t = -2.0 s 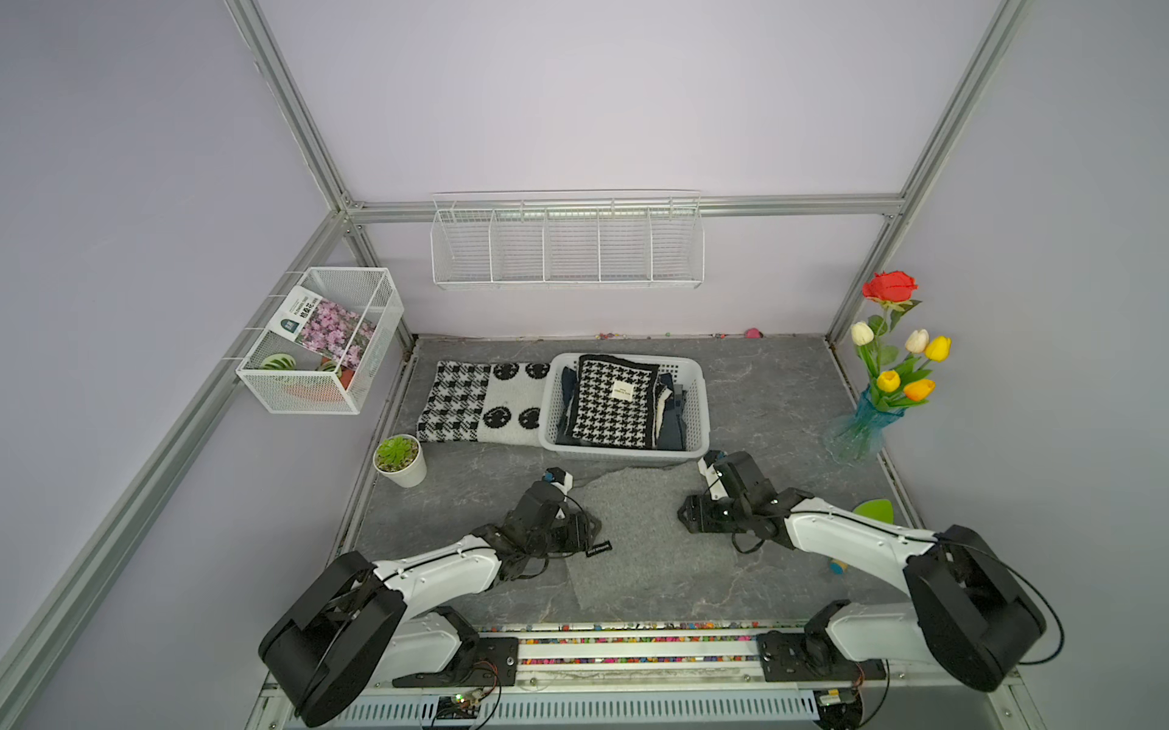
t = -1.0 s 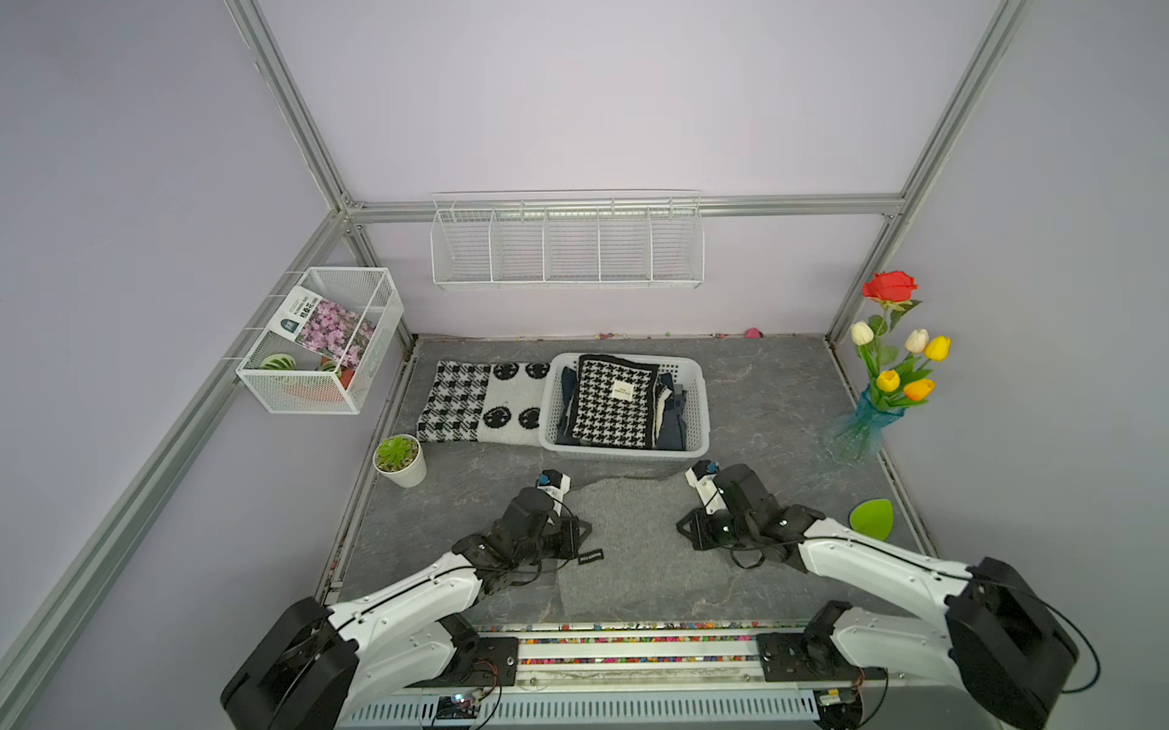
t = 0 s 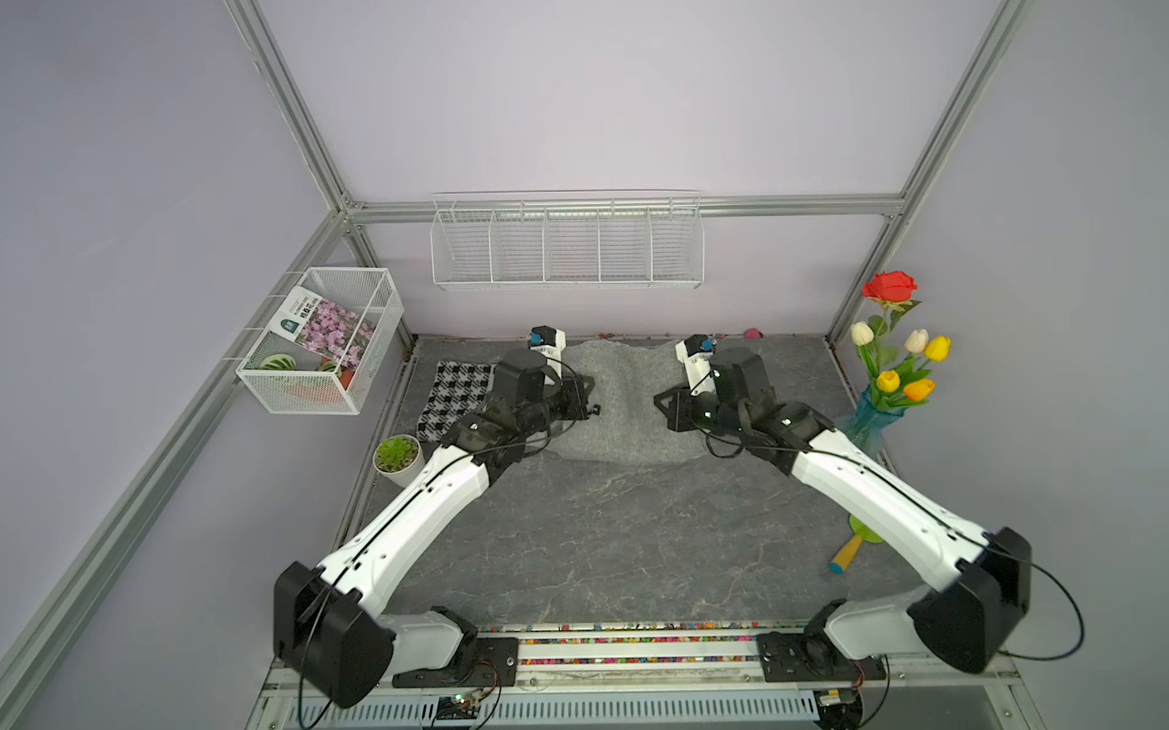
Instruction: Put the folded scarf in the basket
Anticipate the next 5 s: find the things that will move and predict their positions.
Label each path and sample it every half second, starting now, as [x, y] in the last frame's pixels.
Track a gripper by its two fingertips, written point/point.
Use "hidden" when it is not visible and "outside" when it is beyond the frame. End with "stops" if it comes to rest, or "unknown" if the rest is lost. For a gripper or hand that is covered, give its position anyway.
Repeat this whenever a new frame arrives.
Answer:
robot's left gripper: [588, 379]/[590, 379] [588, 364]/[589, 363] [584, 381]/[589, 380] [570, 383]/[588, 379] [550, 355]/[573, 352] [594, 364]/[614, 363] [593, 372]/[612, 371] [581, 354]/[604, 354] [549, 399]/[574, 395] [531, 405]/[555, 400] [533, 391]/[557, 385]
robot's right gripper: [655, 400]/[658, 400] [652, 390]/[655, 390] [668, 401]/[671, 401] [665, 403]/[681, 402] [664, 381]/[683, 379] [633, 382]/[650, 379] [635, 394]/[652, 390] [651, 390]/[670, 387] [666, 423]/[685, 419] [695, 433]/[713, 433] [693, 457]/[711, 454]

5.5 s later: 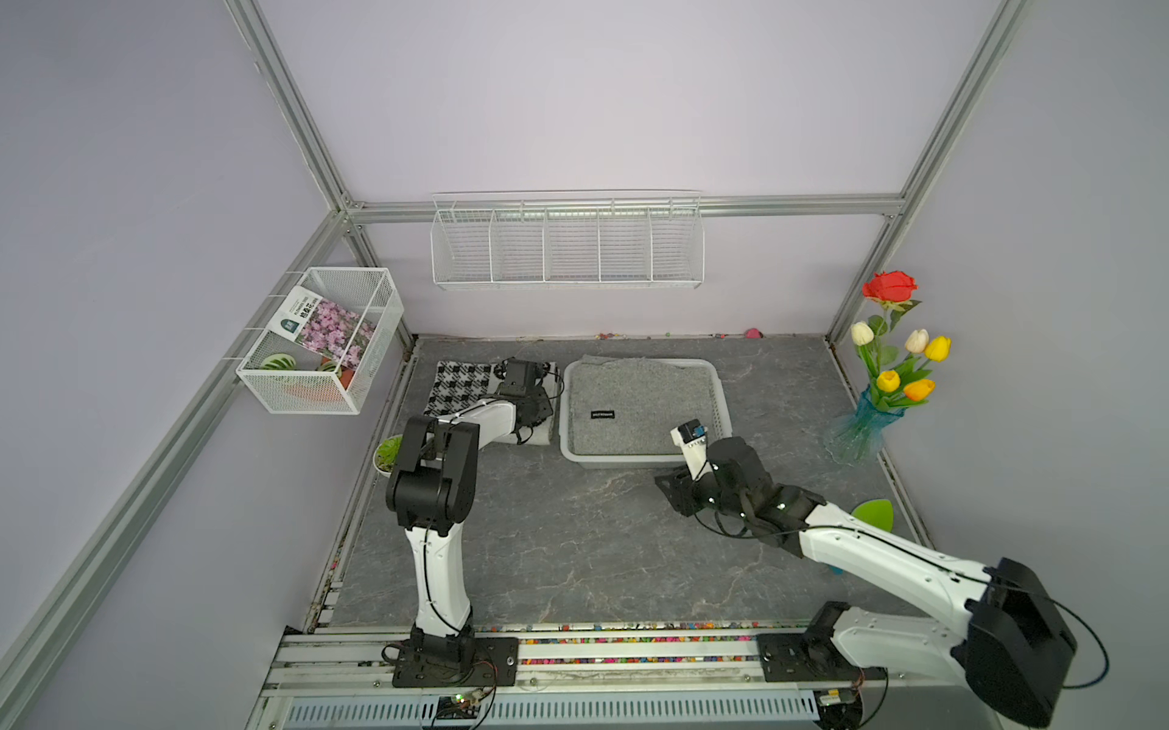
black and white scarf with checks and circles: [490, 401] [506, 429] [519, 459] [523, 489] [522, 504] [521, 507] [521, 510] [556, 515] [620, 520] [639, 518] [634, 516]
robot's left gripper: [529, 409]/[546, 403] [549, 431]/[566, 425] [557, 467]/[574, 462] [563, 508]/[581, 505] [565, 520]/[584, 519] [560, 521]/[580, 519] [558, 518]/[577, 516] [556, 517]/[576, 516] [554, 513]/[575, 511] [561, 502]/[585, 500] [563, 513]/[588, 510]
robot's right gripper: [655, 480]/[672, 472] [623, 492]/[640, 482] [620, 492]/[637, 480] [606, 475]/[623, 465] [594, 499]/[615, 492] [575, 507]/[593, 500] [584, 520]/[606, 507] [612, 528]/[625, 521] [692, 513]/[713, 512] [693, 515]/[719, 516] [676, 511]/[697, 512]

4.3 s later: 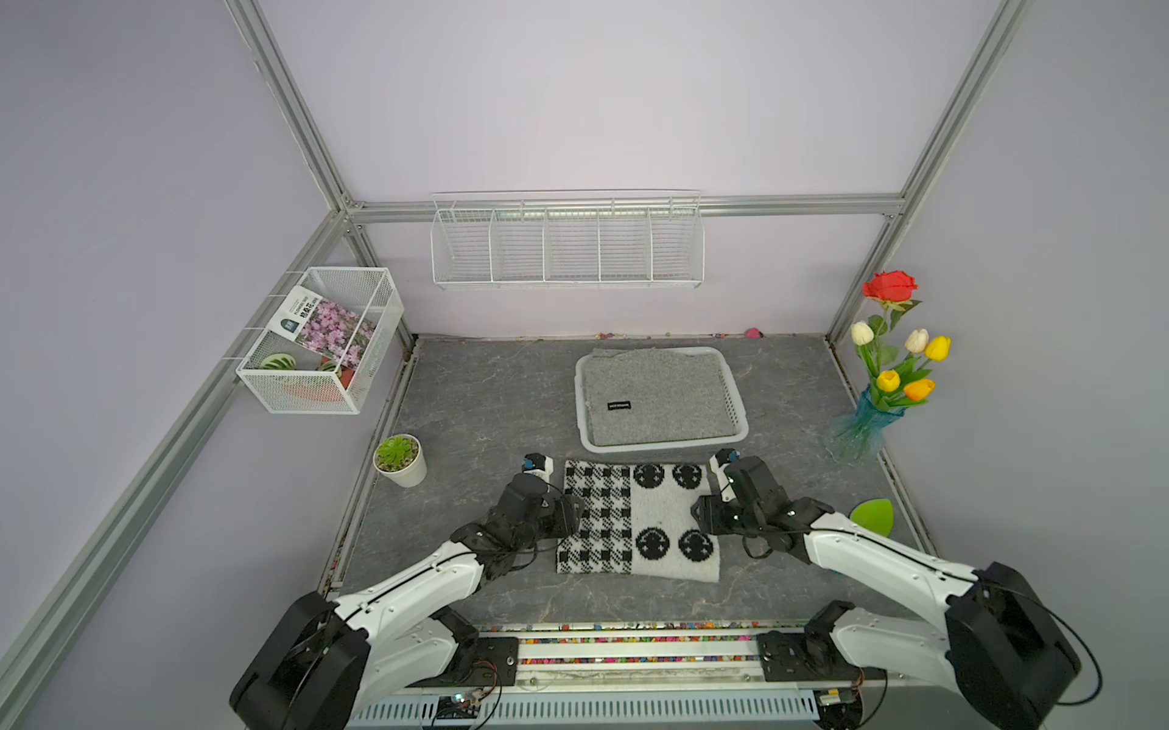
black and white scarf with checks and circles: [639, 518] [637, 518] [635, 518] [636, 520] [635, 522] [639, 500] [653, 428] [662, 385] stops
robot's left gripper: [560, 504]/[583, 503] [559, 509]/[586, 507] [576, 513]/[598, 510] [563, 513]/[589, 510] [590, 513]/[591, 513] [595, 488]/[597, 488] [615, 402]/[618, 402] [619, 371]/[622, 371] [617, 371]/[620, 371] [599, 380]/[616, 376] [588, 386]/[605, 382]
robot's right gripper: [693, 510]/[717, 510] [683, 514]/[707, 516] [674, 511]/[689, 512] [684, 516]/[687, 516] [683, 517]/[686, 517] [682, 499]/[684, 498] [703, 416]/[705, 415] [697, 374]/[700, 374] [705, 378]/[708, 378] [697, 378]/[714, 377] [700, 393]/[718, 391]

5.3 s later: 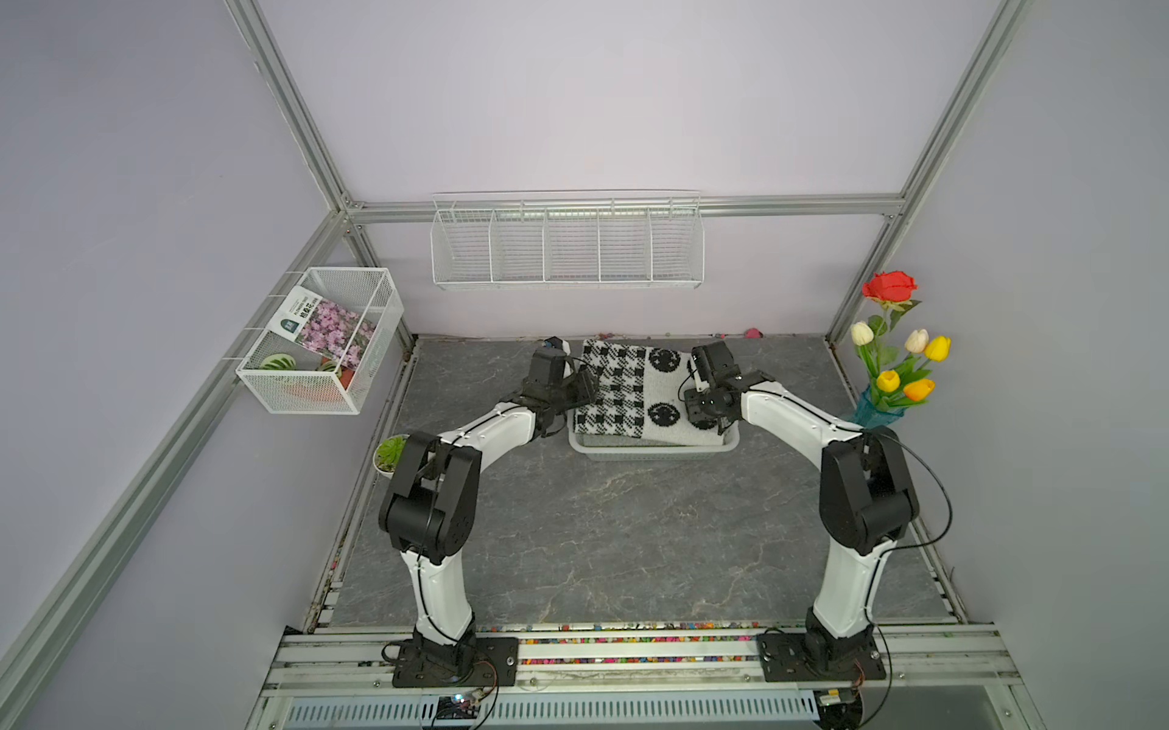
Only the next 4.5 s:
black and white scarf with checks and circles: [650, 392] [632, 407] stops
white plastic basket: [654, 403] [634, 416] stops
robot's left gripper: [580, 385]/[596, 381] [561, 399]/[578, 395] [552, 400]/[574, 394] [532, 400]/[559, 393] [477, 451]/[520, 446] [423, 455]/[469, 440] [431, 438]/[476, 427] stops
robot's right gripper: [691, 408]/[709, 405] [684, 419]/[703, 416] [684, 419]/[712, 414] [707, 411]/[749, 405] [735, 457]/[781, 449] [750, 444]/[795, 442] [757, 437]/[800, 439] [754, 433]/[797, 434] [754, 432]/[797, 434] [761, 420]/[806, 422]

